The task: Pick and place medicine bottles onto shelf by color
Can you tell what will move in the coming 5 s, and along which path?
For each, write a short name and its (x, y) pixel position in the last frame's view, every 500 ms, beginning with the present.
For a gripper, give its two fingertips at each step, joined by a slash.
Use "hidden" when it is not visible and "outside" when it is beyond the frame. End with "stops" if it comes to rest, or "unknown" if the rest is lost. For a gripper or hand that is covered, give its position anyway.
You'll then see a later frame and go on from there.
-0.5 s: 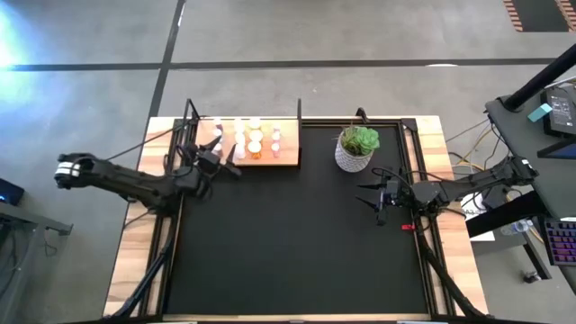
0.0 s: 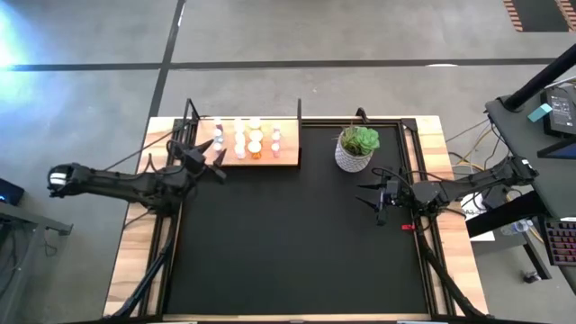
left gripper: (214, 139)/(227, 148) (215, 144)/(226, 154) (216, 150)/(225, 160) stops

